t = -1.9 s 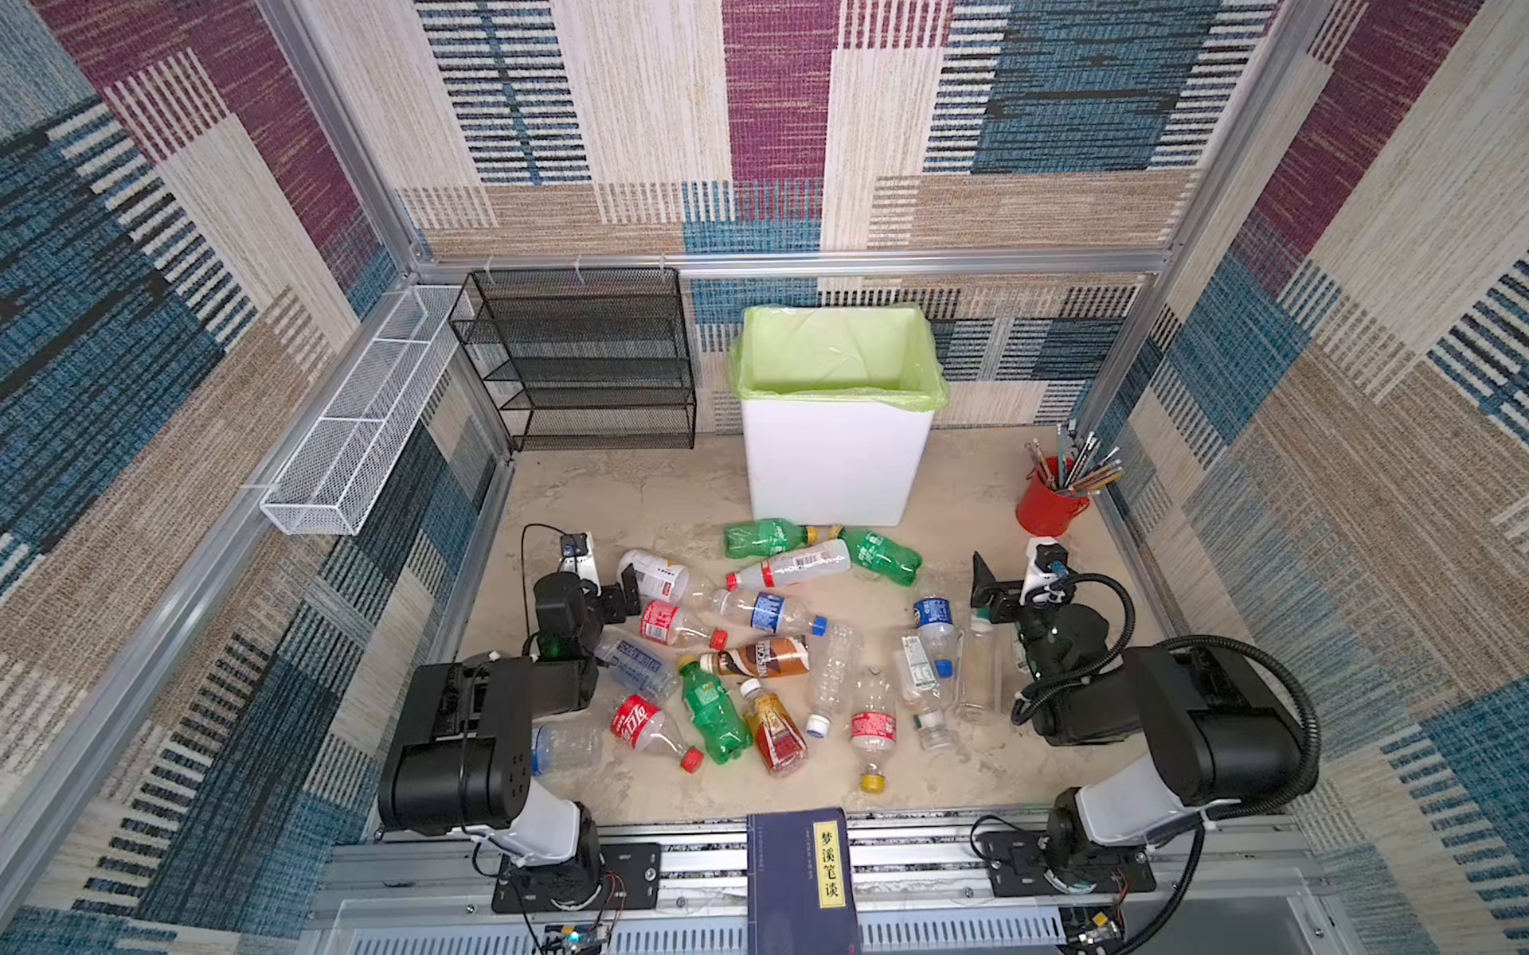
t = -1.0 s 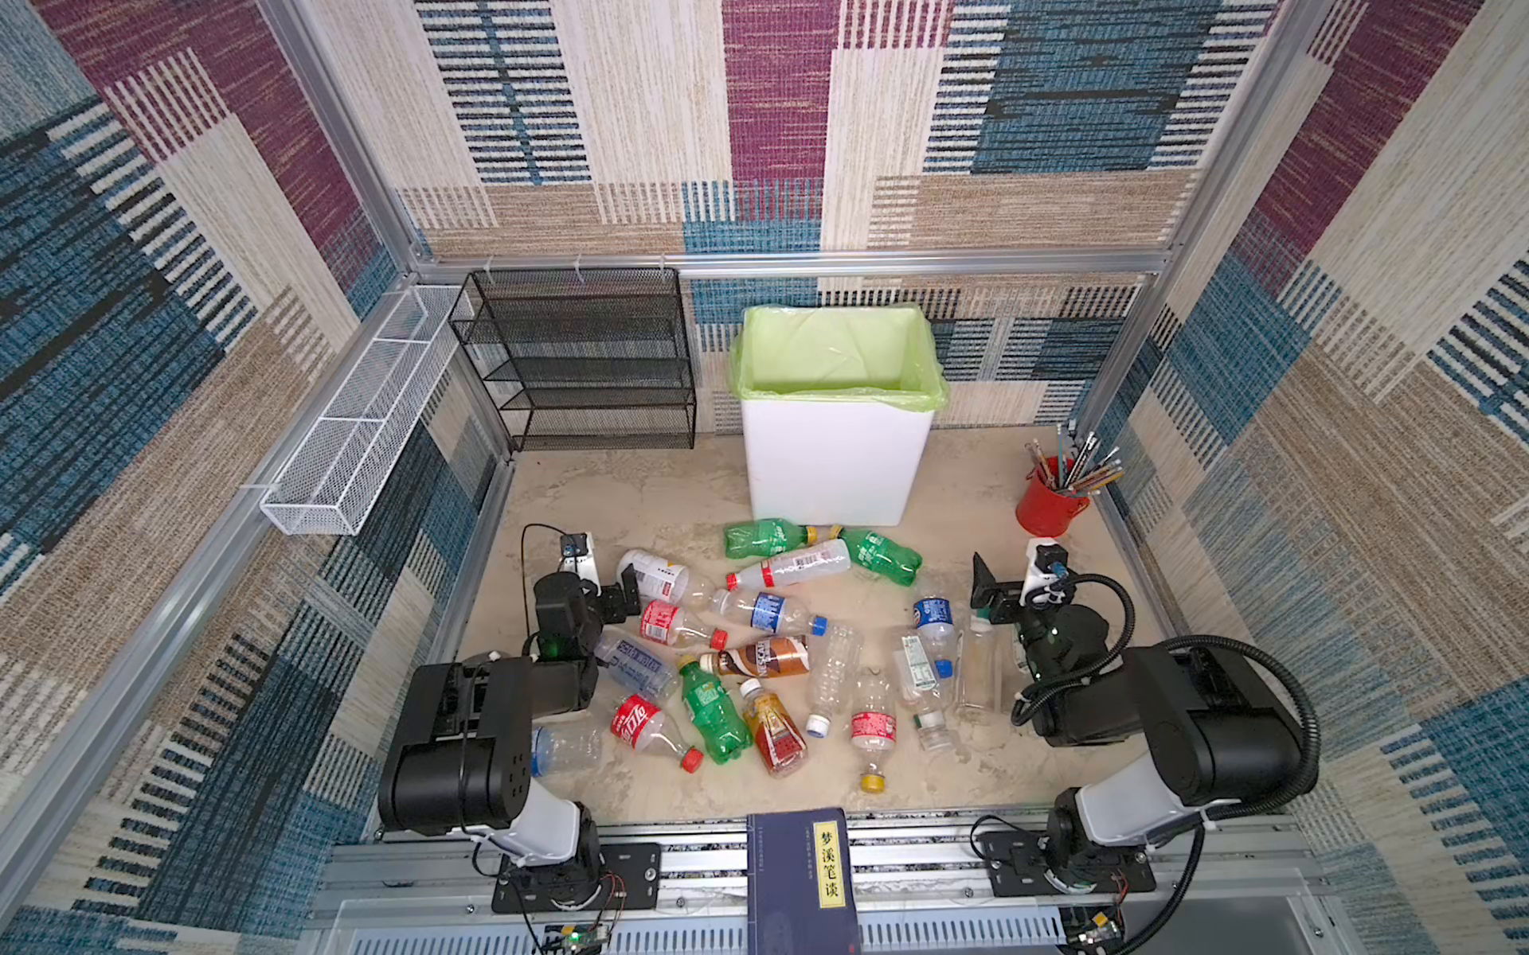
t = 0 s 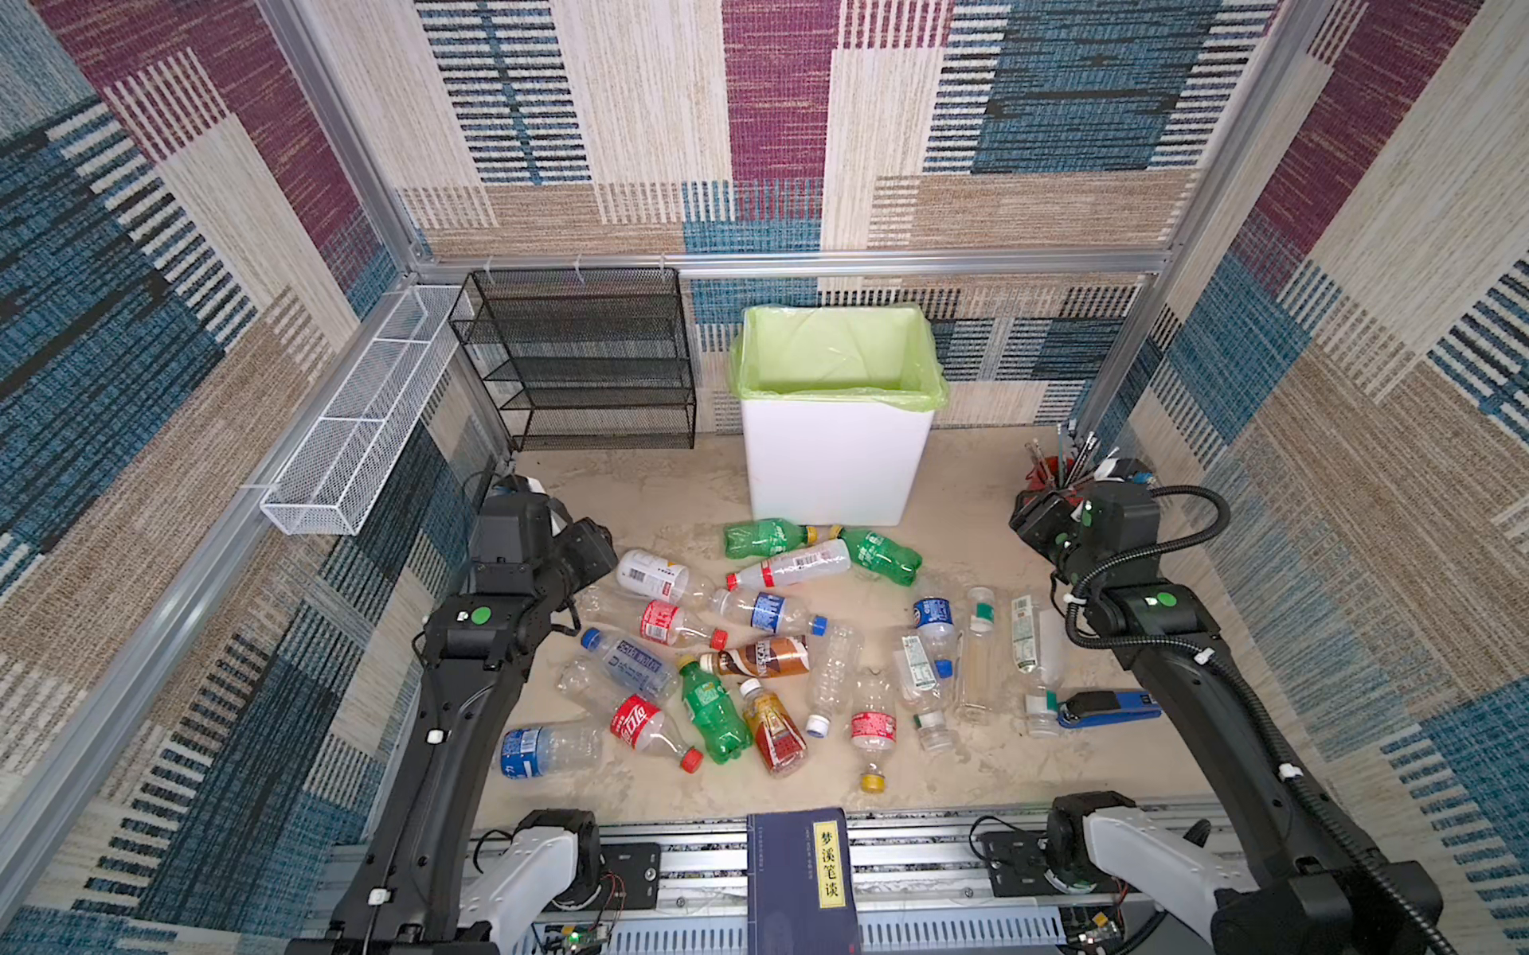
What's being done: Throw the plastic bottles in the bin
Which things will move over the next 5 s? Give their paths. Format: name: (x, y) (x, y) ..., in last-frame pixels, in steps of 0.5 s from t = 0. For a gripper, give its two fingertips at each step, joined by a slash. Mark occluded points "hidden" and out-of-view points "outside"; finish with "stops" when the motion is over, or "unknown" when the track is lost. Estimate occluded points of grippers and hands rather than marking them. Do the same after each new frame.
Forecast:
clear square bottle with green band: (1030, 659) (1030, 659) (1030, 659) (1030, 659) (1030, 661) (1033, 651) (1031, 649) (1031, 651) (1037, 623) (1041, 579) (1048, 466)
left gripper: (573, 523)/(607, 535) (627, 573)/(658, 594) (640, 566)/(666, 594) (645, 561)/(669, 594) (647, 556)/(669, 590) (651, 549)/(674, 584) (654, 542)/(678, 578) (651, 541)/(675, 577) (650, 545)/(674, 581) (656, 537)/(683, 570) (658, 528)/(686, 555)
right gripper: (1013, 518)/(1037, 489) (1013, 589)/(1047, 555) (1020, 606)/(1051, 573) (1018, 618)/(1056, 594) (1020, 633)/(1058, 614) (1026, 620)/(1064, 605) (1021, 621)/(1061, 606) (1016, 626)/(1058, 612) (1023, 601)/(1063, 591) (1029, 559)/(1070, 574) (1038, 446)/(1082, 477)

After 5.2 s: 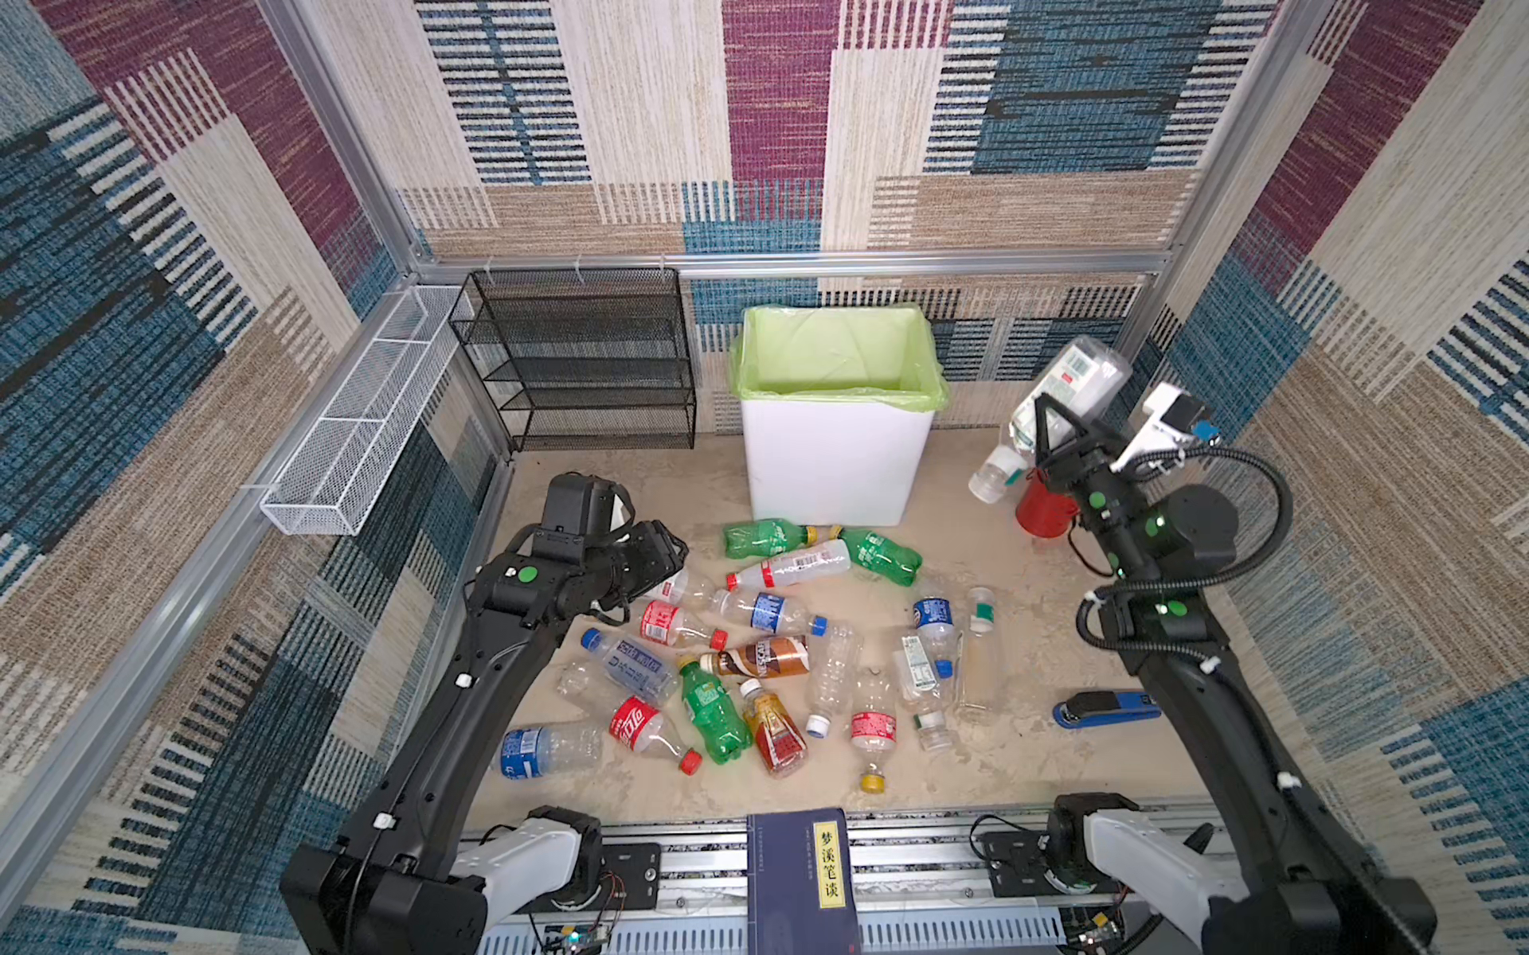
clear square bottle with green band: (1051, 418) (889, 320) hidden hidden hidden hidden hidden hidden hidden hidden hidden
water bottle with blue label: (547, 750) (547, 750) (547, 750) (547, 750) (547, 750) (547, 750) (547, 750) (548, 750) (549, 750) (545, 738) (554, 711)
left gripper: (657, 525)/(686, 552) (652, 518)/(681, 542) (652, 520)/(681, 547) (647, 559)/(676, 585) (621, 654)/(590, 714) (577, 699)/(555, 770) (559, 710)/(551, 787) (550, 706)/(550, 784) (551, 710)/(553, 783) (547, 702)/(550, 769) (559, 680)/(557, 747)
right gripper: (1042, 396)/(1087, 430) (905, 265)/(927, 272) (1025, 193)/(1077, 212) (987, 463)/(1027, 473) (944, 587)/(982, 575) (940, 591)/(979, 577) (936, 589)/(977, 574) (934, 585)/(975, 571) (934, 587)/(975, 573) (934, 587)/(975, 573) (929, 575)/(970, 561)

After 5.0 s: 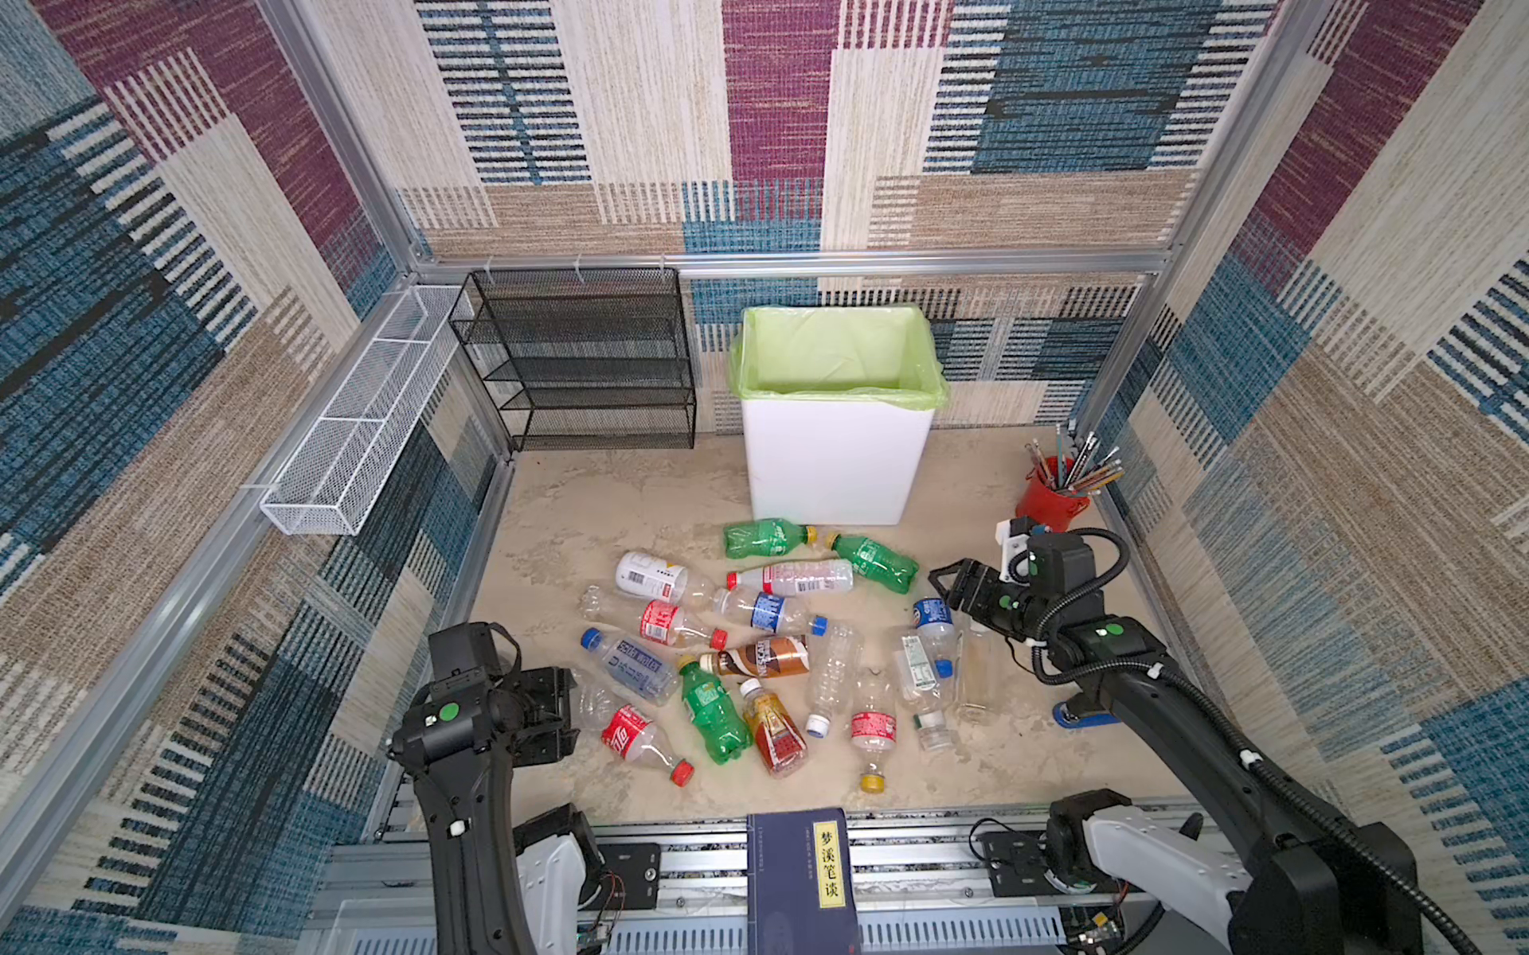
water bottle with blue label: (554, 711) (604, 664) (706, 548) (775, 437) (836, 306) hidden hidden hidden hidden hidden hidden
cola bottle with red cap: (621, 728) (609, 745) (593, 765) (579, 777) (569, 785) stops
left gripper: (559, 680)/(557, 747) (609, 637)/(592, 702) (695, 562)/(726, 573) (752, 433)/(799, 420) (807, 251)/(858, 222) (690, 136)/(774, 127) (688, 408)/(726, 392) (678, 493)/(710, 500) (674, 545)/(702, 567) stops
right gripper: (929, 575)/(970, 561) (925, 571)/(965, 559) (925, 569)/(965, 557) (925, 567)/(965, 555) (927, 566)/(965, 554) (925, 559)/(963, 544) (932, 566)/(970, 549) (951, 606)/(983, 580) (963, 635)/(992, 605) (963, 645)/(995, 619) (964, 647)/(998, 627)

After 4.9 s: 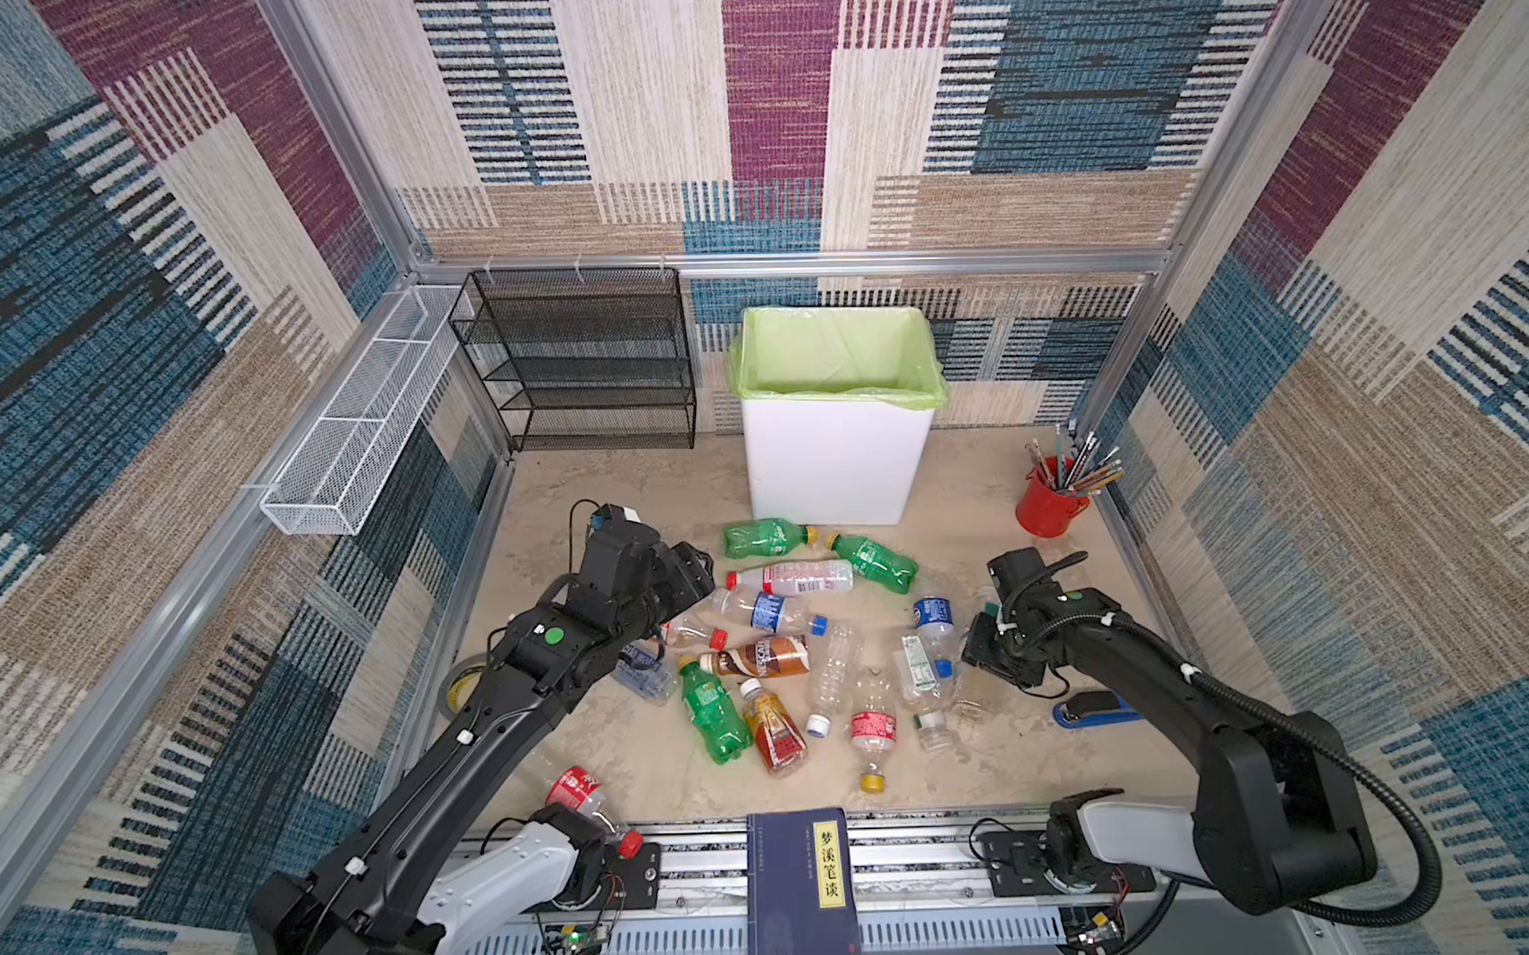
clear slim bottle with green band: (979, 649) (982, 611) (996, 561) (1008, 325) (824, 368) hidden hidden hidden hidden hidden hidden
left gripper: (683, 547)/(712, 571) (687, 547)/(716, 571) (683, 547)/(712, 571) (683, 544)/(712, 566) (676, 528)/(707, 544) (662, 563)/(688, 590) (626, 649)/(597, 714) (600, 688)/(554, 762) (596, 702)/(546, 781) stops
right gripper: (963, 654)/(996, 630) (967, 620)/(1003, 613) (979, 578)/(1020, 592) (982, 349)/(1030, 365) (1082, 112)/(1147, 141) (951, 516)/(989, 506) (939, 597)/(977, 578) stops

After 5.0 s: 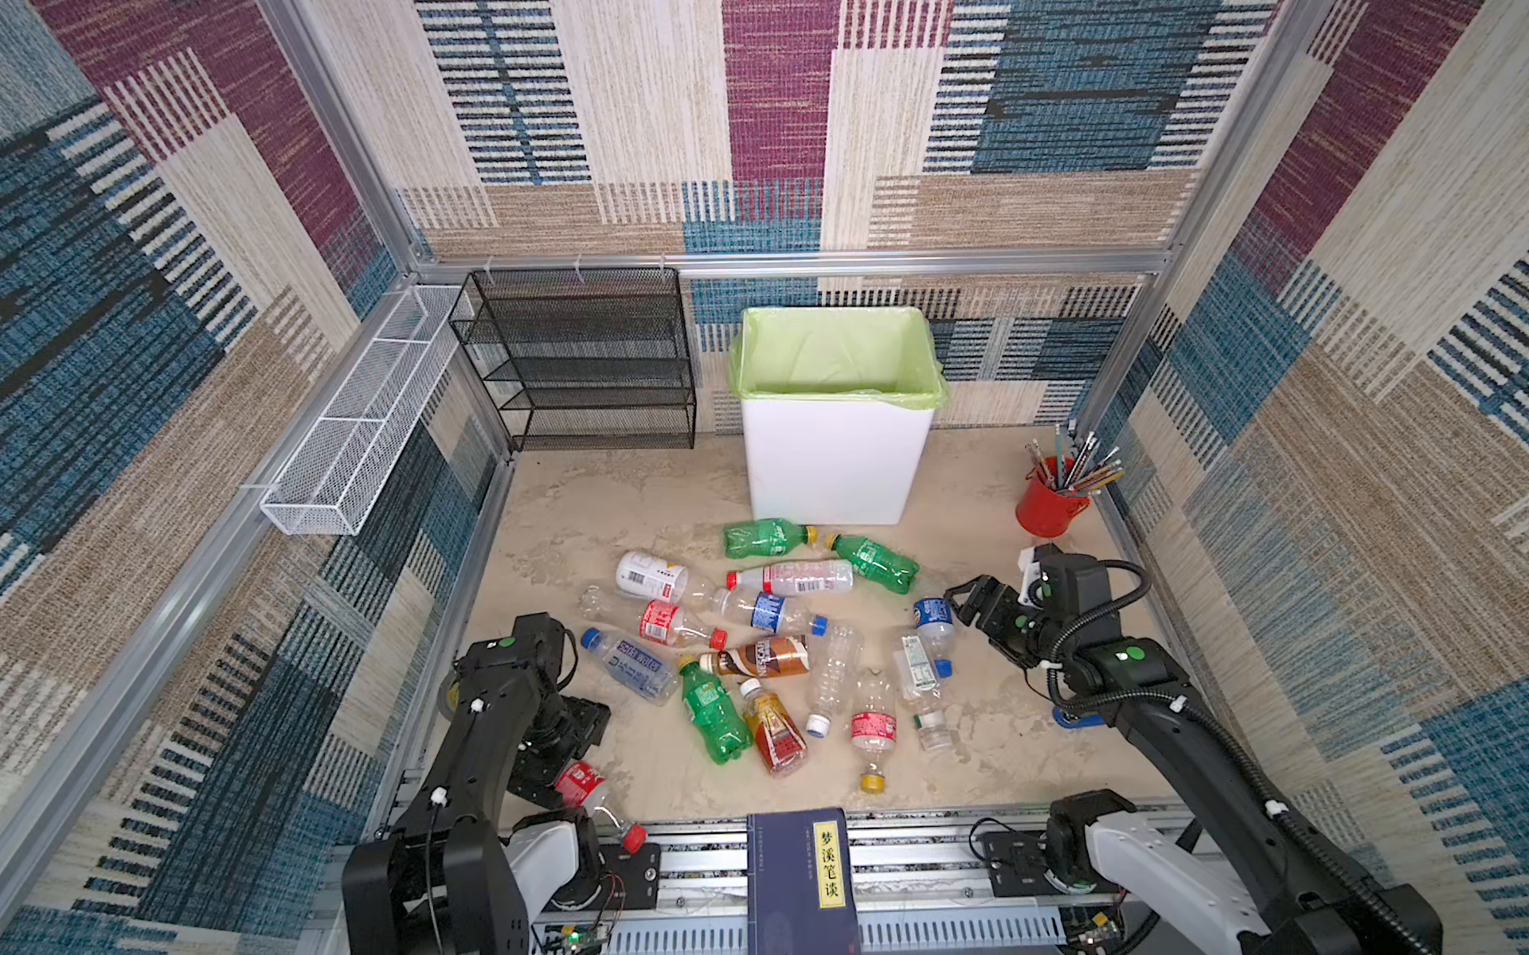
cola bottle with red cap: (576, 781) (588, 776) (591, 770) (588, 761) (590, 749) (588, 745) (588, 745) (595, 705) (667, 606) (730, 532) (808, 359)
left gripper: (600, 714)/(545, 785) (604, 726)/(552, 785) (605, 720)/(556, 782) (600, 715)/(559, 777) (602, 702)/(559, 764) (607, 700)/(559, 764) (604, 698)/(559, 762) (604, 676)/(566, 731) (660, 618)/(672, 634) (713, 564)/(754, 555) (793, 360)/(848, 347)
right gripper: (944, 594)/(982, 578) (951, 594)/(989, 580) (950, 594)/(988, 580) (948, 592)/(986, 577) (941, 589)/(979, 573) (939, 585)/(977, 568) (937, 580)/(975, 563) (936, 575)/(974, 560) (932, 566)/(970, 550) (931, 561)/(969, 546) (933, 553)/(972, 539)

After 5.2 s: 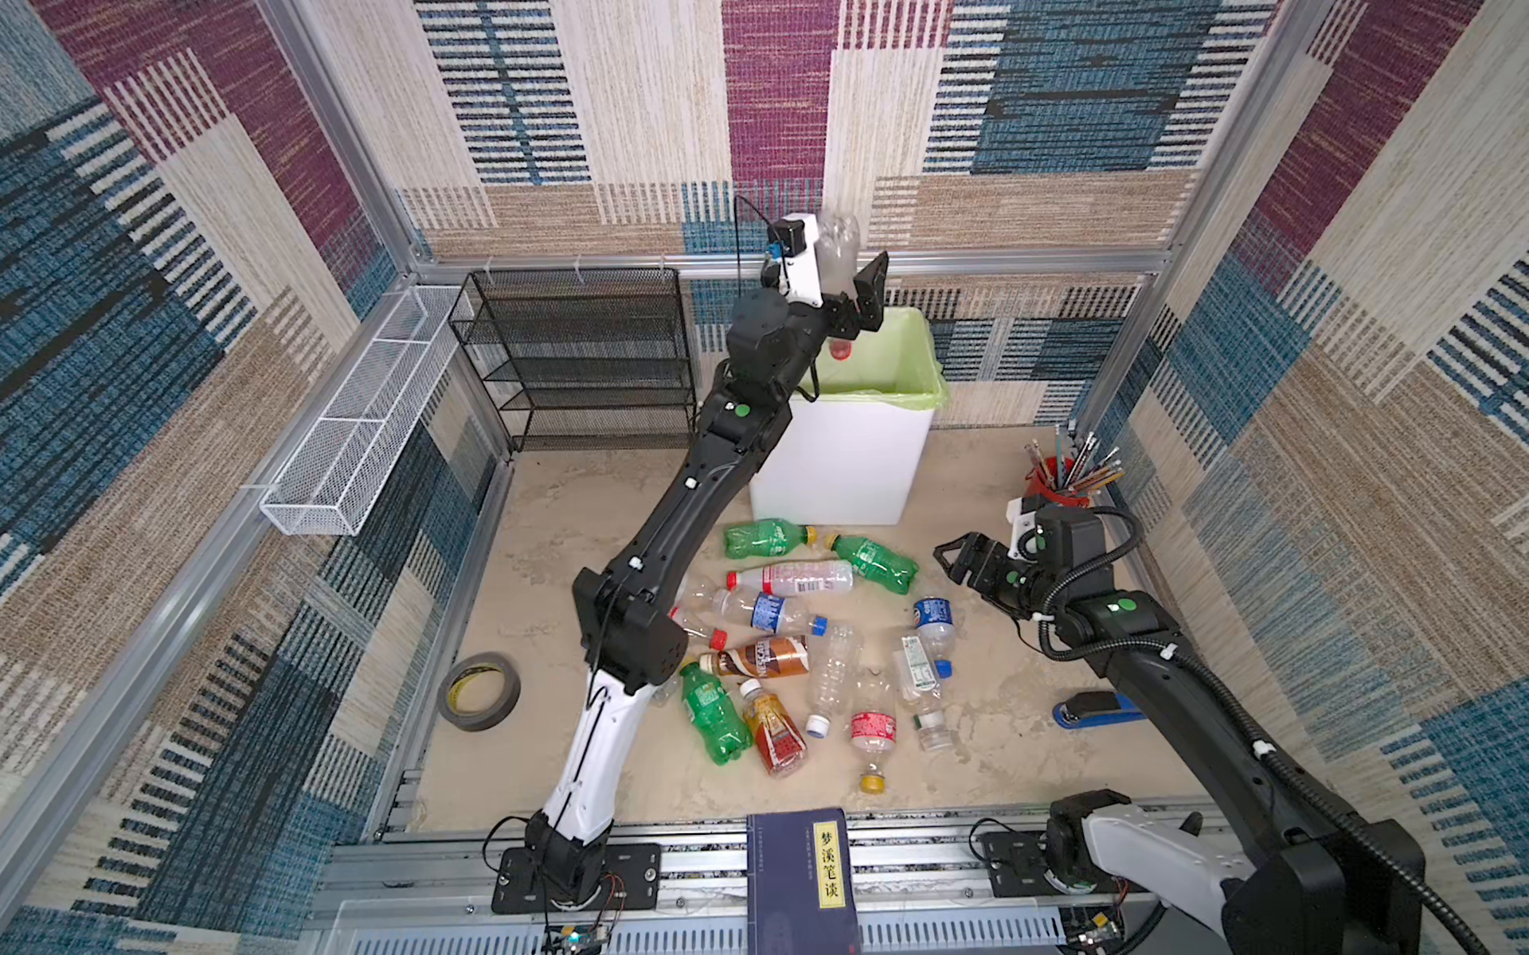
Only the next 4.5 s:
left gripper: (824, 267)/(886, 253) (807, 234)/(877, 244) (653, 371)/(719, 377) (659, 542)/(700, 535) (662, 585)/(693, 584) (659, 602)/(690, 610) (655, 619)/(687, 635) (667, 622)/(700, 644) (678, 612)/(710, 636) (682, 601)/(713, 626)
right gripper: (934, 549)/(972, 535) (929, 556)/(968, 537) (926, 596)/(959, 573) (917, 631)/(948, 603) (908, 640)/(940, 613) (899, 644)/(934, 619) (891, 648)/(928, 626) (889, 664)/(933, 650) (897, 662)/(941, 654) (901, 638)/(942, 632)

